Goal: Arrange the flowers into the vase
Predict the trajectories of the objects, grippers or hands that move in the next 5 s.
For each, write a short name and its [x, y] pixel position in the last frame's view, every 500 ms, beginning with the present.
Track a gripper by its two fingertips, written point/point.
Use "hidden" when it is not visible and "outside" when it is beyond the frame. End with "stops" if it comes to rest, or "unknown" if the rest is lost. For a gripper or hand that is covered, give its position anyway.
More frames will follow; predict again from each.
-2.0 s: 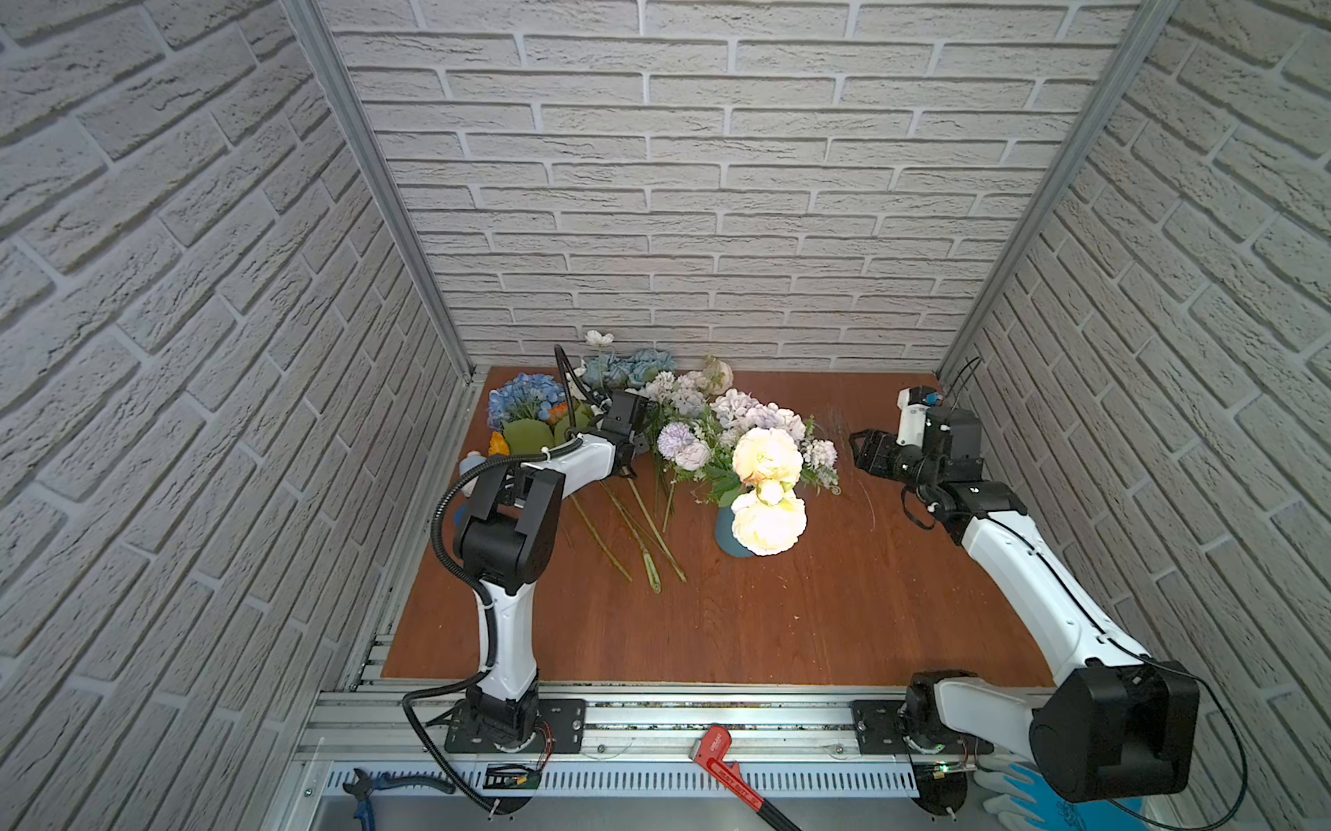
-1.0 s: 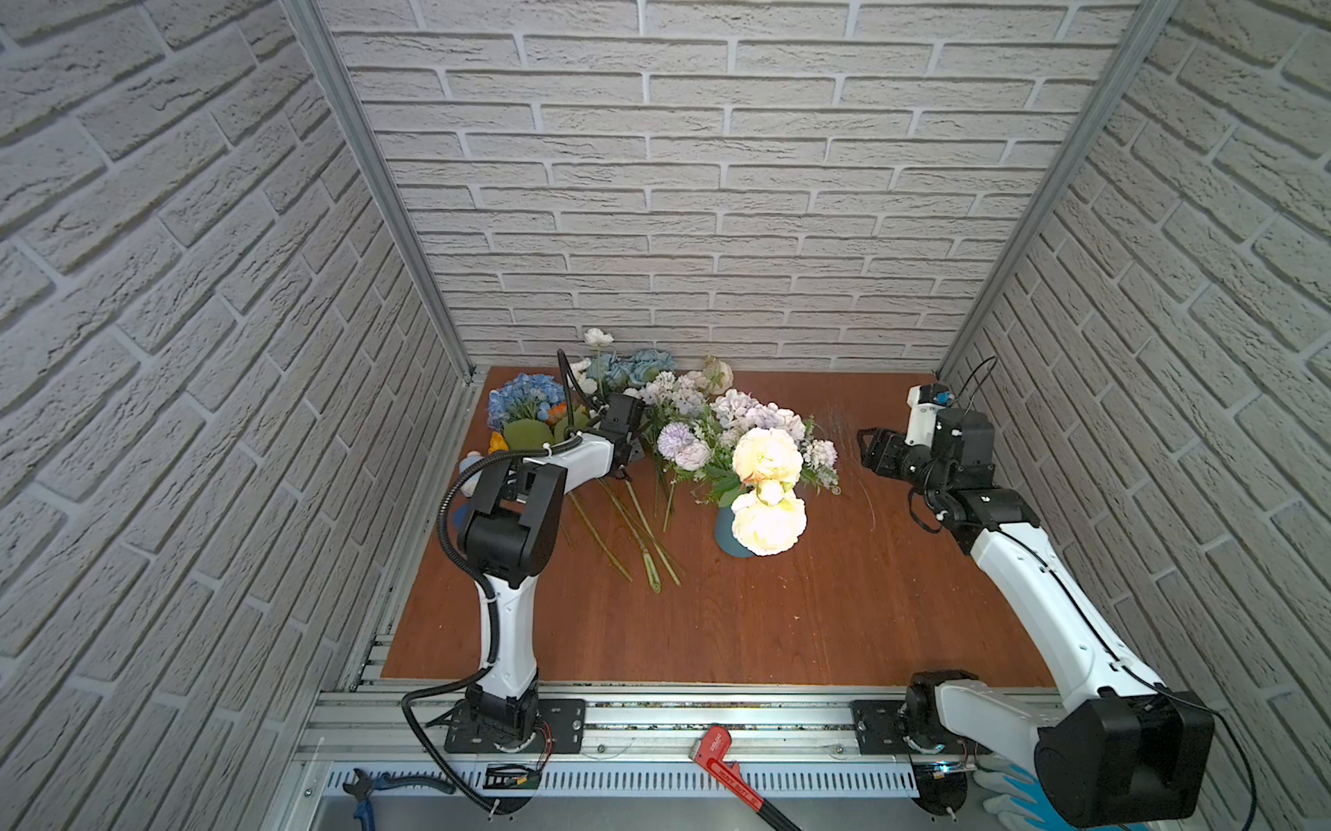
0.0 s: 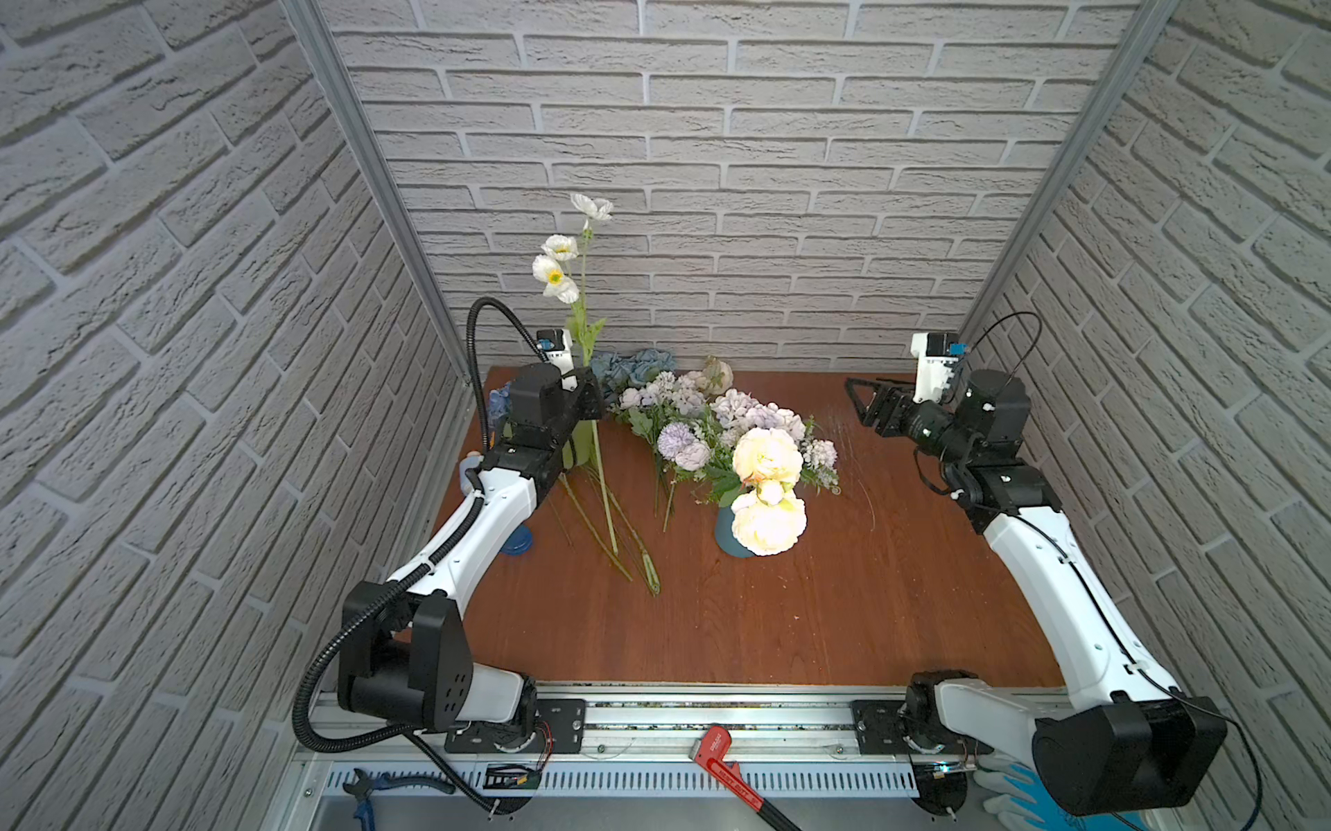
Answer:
white poppy flower stem: [582, 337] [611, 257] [641, 177] [676, 177] [691, 166] [865, 147] [974, 160] [958, 221] [944, 234] [907, 291] [892, 334]
robot's left gripper: [590, 372]/[592, 371] [602, 309]/[605, 310] [660, 272]/[662, 274] [690, 278]/[691, 279] [664, 277]/[703, 310] [628, 366]/[671, 379] [629, 403]/[670, 403] [634, 411]/[674, 407] stops
robot's right gripper: [846, 381]/[873, 382] [820, 327]/[837, 314] [735, 309]/[742, 291] [666, 322]/[672, 309] [670, 306]/[671, 305] [768, 224]/[769, 223] [882, 286]/[885, 285] [863, 383]/[865, 382] [826, 377]/[827, 376] [802, 386]/[804, 385] [816, 379]/[818, 377]

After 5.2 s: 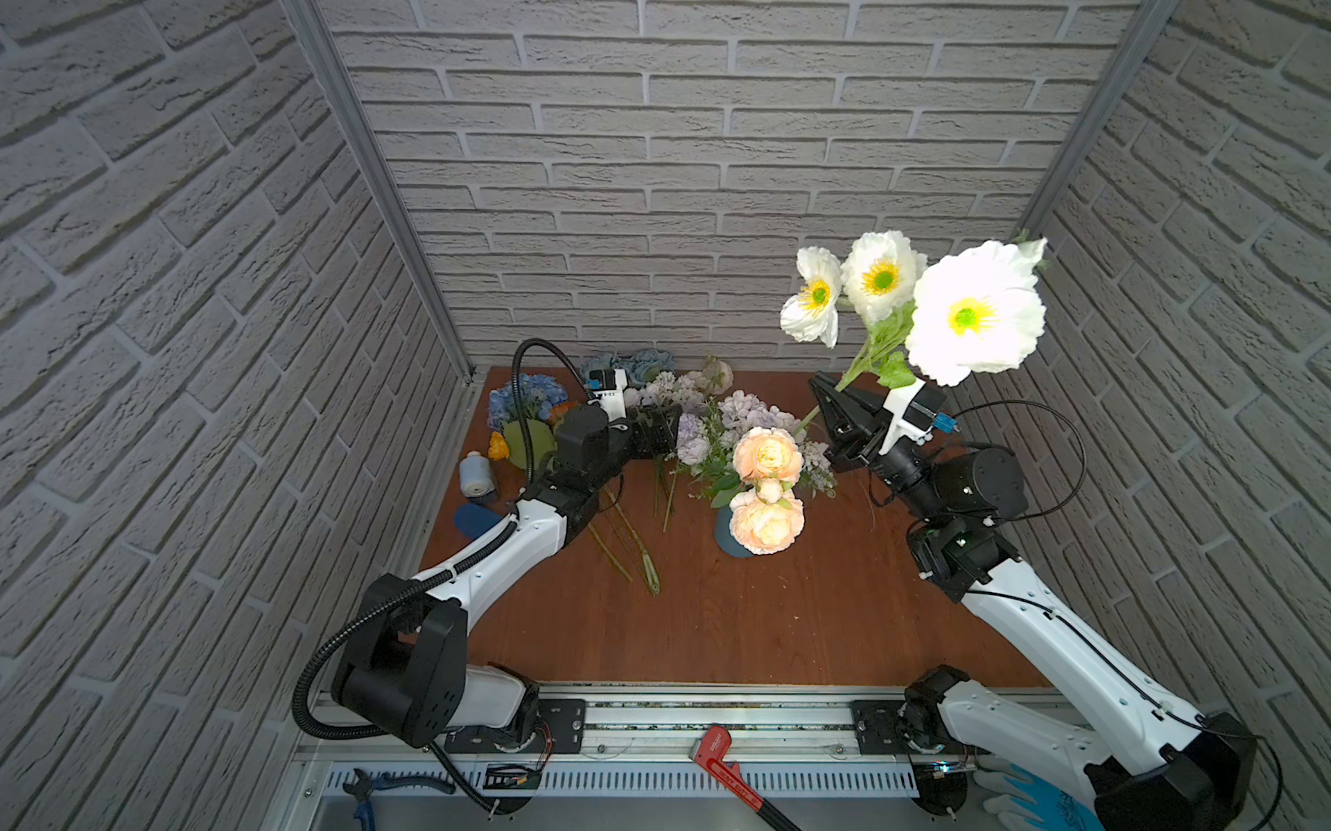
white poppy flower stem: [896, 339] [857, 326] [828, 337] [840, 326] [815, 316] [790, 305] [765, 295] [769, 295] [771, 288] [787, 279] [794, 270]
peach peony flower stem: [763, 490] [767, 492] [772, 488] [772, 488] [774, 485] [777, 481] [780, 478] [780, 473] [775, 448] [752, 421] [752, 433]
robot's left gripper: [643, 414]/[682, 409] [643, 413]/[682, 408] [645, 414]/[684, 409] [645, 412]/[684, 408] [645, 411]/[685, 407] [645, 411]/[684, 407] [644, 417]/[690, 424] [717, 461]/[763, 490] [724, 443]/[772, 471] [709, 427]/[759, 448] [709, 428]/[759, 449]
robot's right gripper: [810, 379]/[812, 377] [797, 400]/[799, 398] [778, 406]/[780, 404] [789, 416]/[790, 415] [765, 393]/[767, 391] [759, 392]/[761, 390] [764, 400]/[765, 399] [772, 400]/[773, 398] [774, 396]/[776, 395] [789, 394]/[791, 393] [800, 380]/[802, 378]

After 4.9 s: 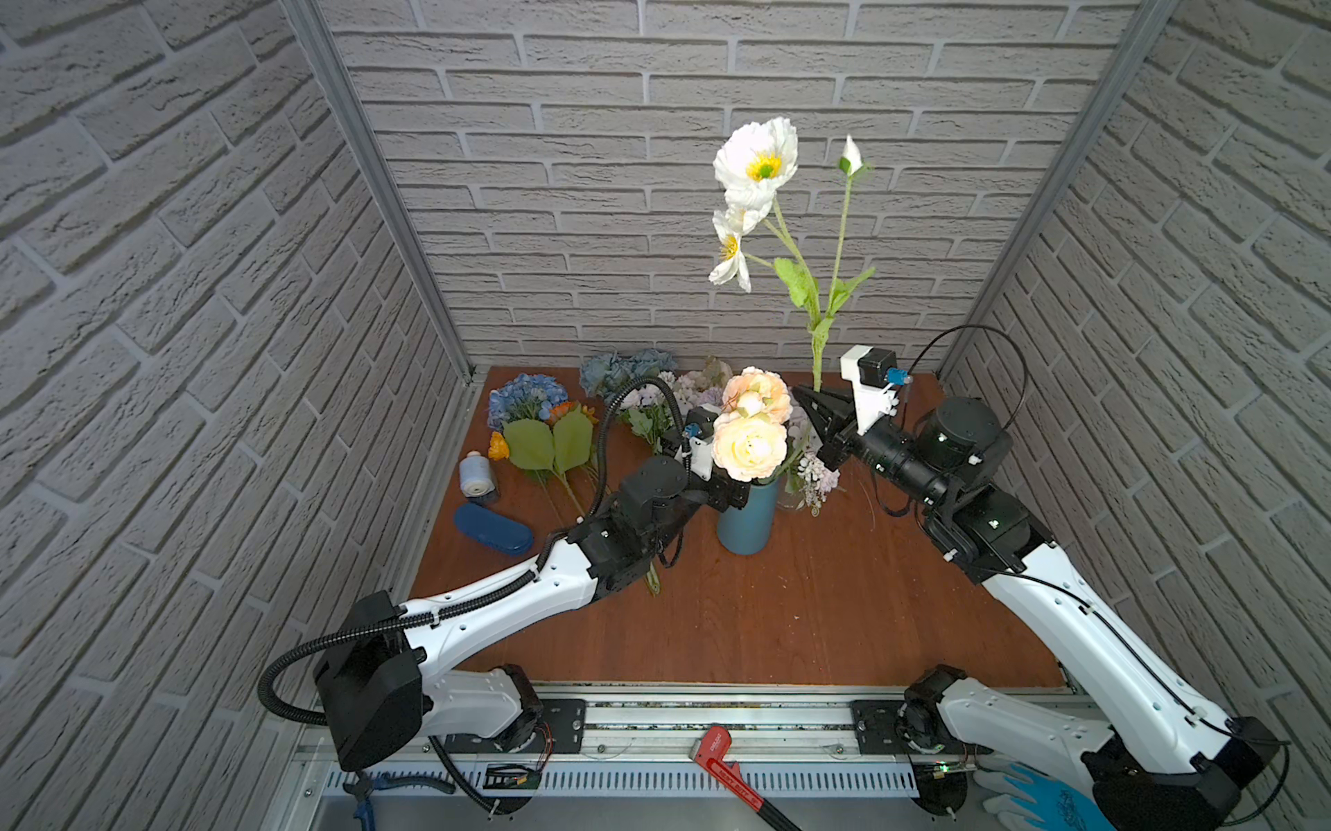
white poppy flower stem: [790, 272] [809, 264] [840, 249] [873, 244] [861, 256] [822, 288] [783, 319] [781, 351] [822, 364] [863, 406] [881, 432]
peach peony flower stem: [751, 432] [755, 436] [751, 449] [751, 451] [751, 451] [750, 452] [749, 452] [749, 453] [744, 460] [736, 479] [734, 484]
robot's left gripper: [709, 428]/[759, 449] [710, 431]/[758, 452] [711, 432]/[759, 453] [712, 432]/[760, 454] [712, 432]/[760, 454] [712, 433]/[760, 454] [712, 433]/[760, 454] [712, 434]/[759, 455] [709, 434]/[761, 457] [681, 460]/[732, 484] [632, 483]/[684, 497]
robot's right gripper: [794, 389]/[796, 387] [804, 383]/[806, 382] [813, 373]/[814, 371] [818, 365]/[820, 363] [800, 376]/[802, 375] [795, 376]/[796, 374] [770, 404]/[772, 402] [755, 441]/[772, 425] [761, 435]/[793, 409] [819, 454]/[872, 427] [809, 483]/[857, 458]

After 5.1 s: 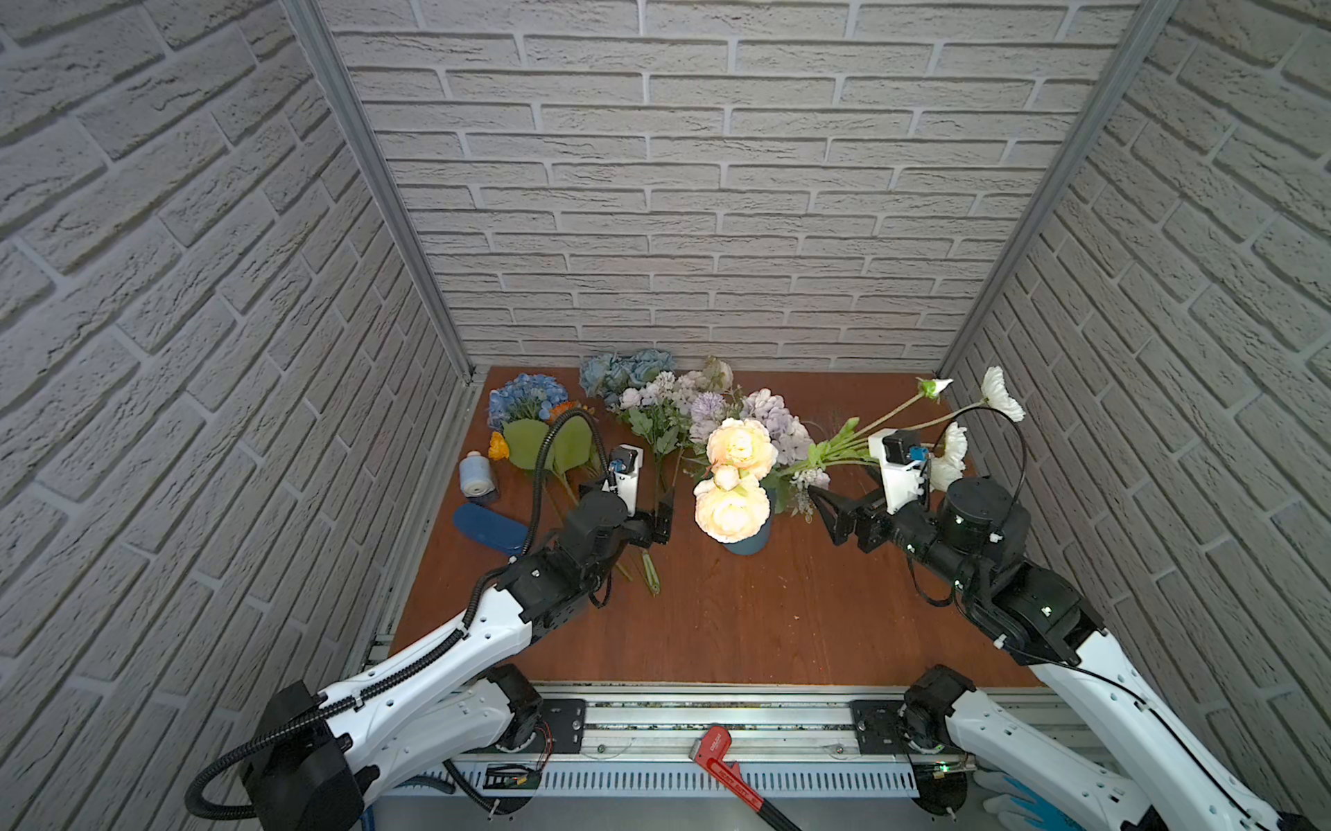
robot's left gripper: [620, 478]/[672, 489] [530, 486]/[577, 467] [546, 500]/[577, 481] [562, 496]/[586, 480] [554, 505]/[577, 489] [551, 480]/[577, 463] [616, 443]/[635, 432] [634, 451]/[651, 442] [645, 454]/[665, 444] [662, 469]/[683, 462] [676, 475]/[692, 472]
robot's right gripper: [809, 487]/[856, 463] [801, 509]/[843, 493] [801, 509]/[841, 495] [796, 500]/[834, 482] [793, 498]/[829, 479] [792, 494]/[829, 474] stops

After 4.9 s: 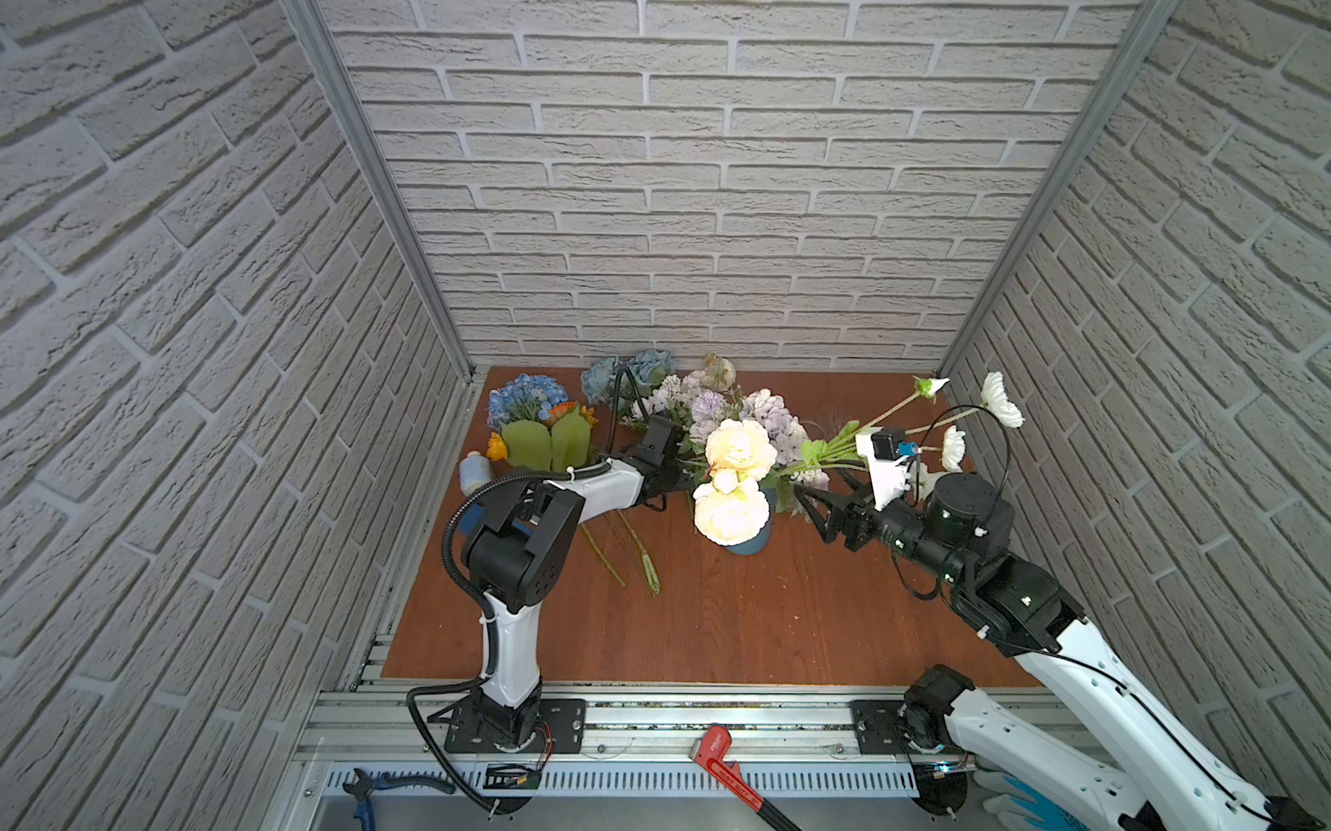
white poppy flower stem: [884, 436] [884, 436] [884, 434] [877, 420] [863, 370] [849, 391] [849, 394] [852, 395] [836, 378] hidden hidden
lilac and pink mixed bouquet: [678, 420] [678, 418] [651, 407] [608, 352] [603, 256] [629, 263] [642, 271] [695, 268] [736, 261] [752, 265] [785, 264]
robot's left gripper: [674, 475]/[693, 470] [680, 475]/[683, 474] [646, 466]/[649, 466] [603, 420]/[606, 420] [619, 349]/[622, 350] [637, 361]/[640, 361] [639, 368]/[642, 368] [683, 358]/[685, 359] [705, 351]/[708, 353] [715, 355]/[717, 357] [723, 361]/[726, 364]
robot's right gripper: [796, 488]/[831, 467] [797, 488]/[832, 467] [794, 484]/[828, 463] [797, 470]/[831, 444] [788, 427]/[818, 395] [783, 440]/[804, 422] [782, 473]/[804, 456] [800, 474]/[815, 455] [742, 362]/[754, 343] [707, 335]/[716, 317] [704, 331]/[707, 325]

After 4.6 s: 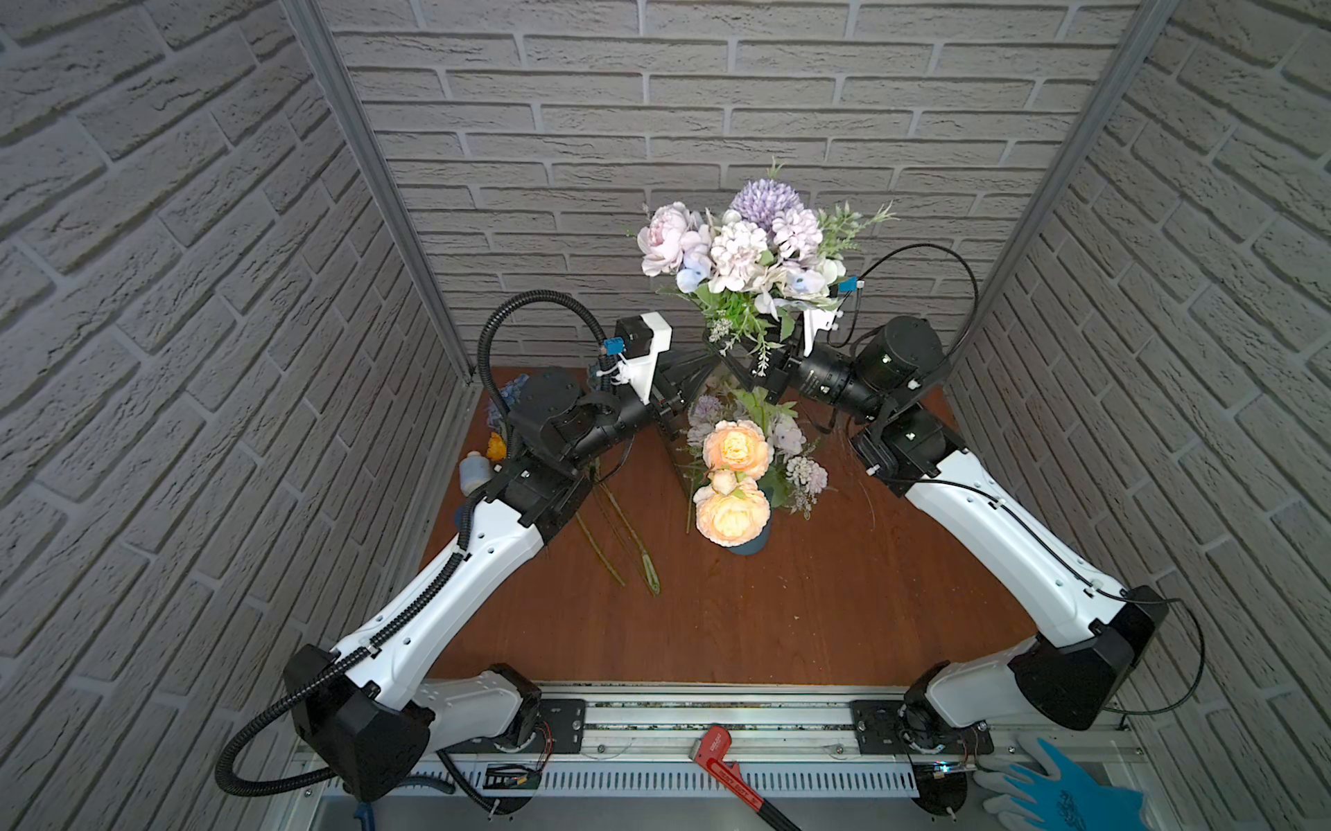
white poppy flower stem: hidden hidden [761, 353] [760, 349] [758, 344] [757, 339] [760, 339] [783, 339] [795, 346] [820, 356] [799, 345]
lilac and pink mixed bouquet: [755, 266] [793, 263] [831, 260] [826, 314] [810, 383] [794, 451] [796, 455] [795, 457] [790, 458] [784, 457] [777, 453]
peach peony flower stem: [734, 484] [734, 484] [734, 484] [729, 486] [723, 489] [718, 492] [722, 489] [718, 485] [725, 492] [723, 494] [705, 478]
robot's left gripper: [717, 356]/[720, 359] [724, 361]/[726, 364] [678, 361]/[724, 400] [613, 392]/[663, 403] [621, 429]/[661, 420] [648, 450]/[683, 438] [675, 450]/[708, 441] [687, 456]/[720, 448] stops
robot's right gripper: [705, 333]/[714, 316] [707, 327]/[707, 325] [739, 323]/[739, 321] [855, 330]/[856, 328] [785, 439]/[787, 438] [765, 461]/[766, 459] [768, 446]/[769, 445] [768, 455]/[769, 454] [765, 462]/[766, 460] [763, 468]/[765, 466] [752, 477]/[766, 460]

